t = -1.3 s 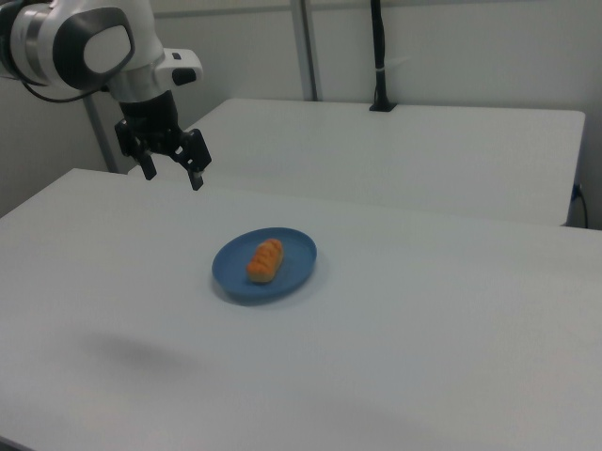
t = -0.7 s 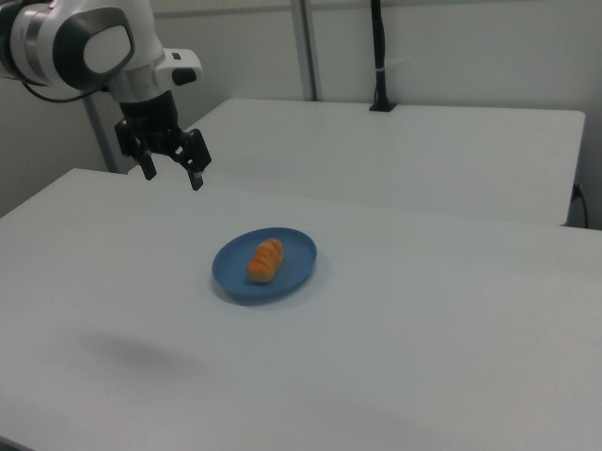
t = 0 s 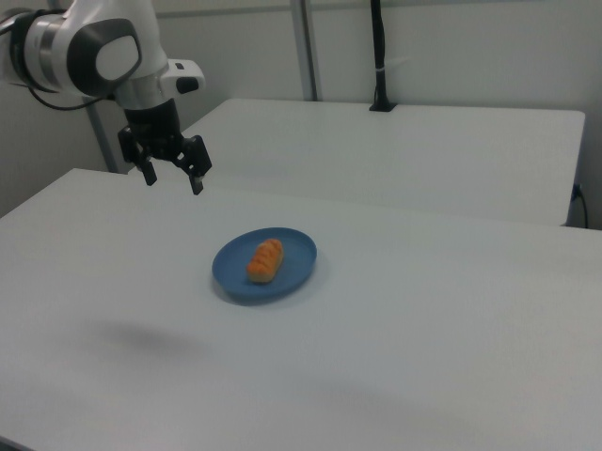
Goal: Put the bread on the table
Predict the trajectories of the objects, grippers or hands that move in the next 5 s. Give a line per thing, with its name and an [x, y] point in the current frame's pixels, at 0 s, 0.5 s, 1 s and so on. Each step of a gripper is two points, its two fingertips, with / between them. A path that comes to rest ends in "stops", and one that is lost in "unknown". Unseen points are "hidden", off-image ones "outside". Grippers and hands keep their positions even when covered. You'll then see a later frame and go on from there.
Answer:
golden bread roll: [265, 260] [265, 260] [265, 260] [265, 260] [265, 260] [261, 255] [239, 214] [203, 216] [164, 222] [130, 229] [133, 234]
gripper: [197, 191]/[155, 183] [239, 195]/[199, 188] [269, 225]/[230, 220] [284, 252]/[247, 248] [283, 262]/[248, 259] [274, 264]/[256, 263] [255, 221]/[236, 220] [193, 195]/[175, 194] [148, 208]/[131, 207] [143, 233]/[126, 231] [149, 244]/[131, 242]

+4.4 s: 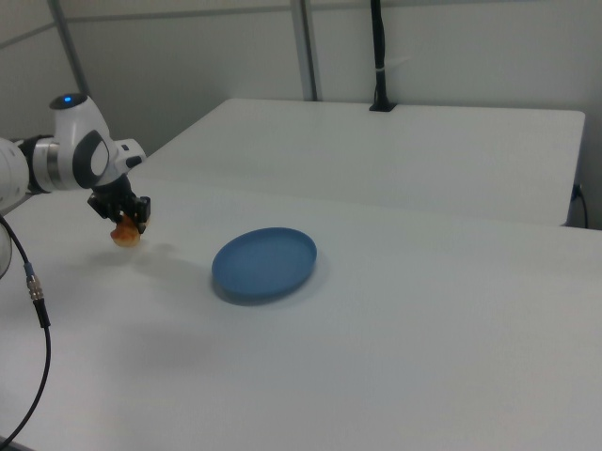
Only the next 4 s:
golden bread roll: [130, 228] [133, 234] [136, 239] stops
gripper: [142, 230]/[125, 229] [149, 244]/[132, 242] [154, 237]/[121, 233] [146, 193]/[110, 189] [135, 173]/[96, 165] [138, 165]/[100, 152] [163, 168]/[120, 158] [170, 177]/[126, 167] [169, 178]/[126, 169]

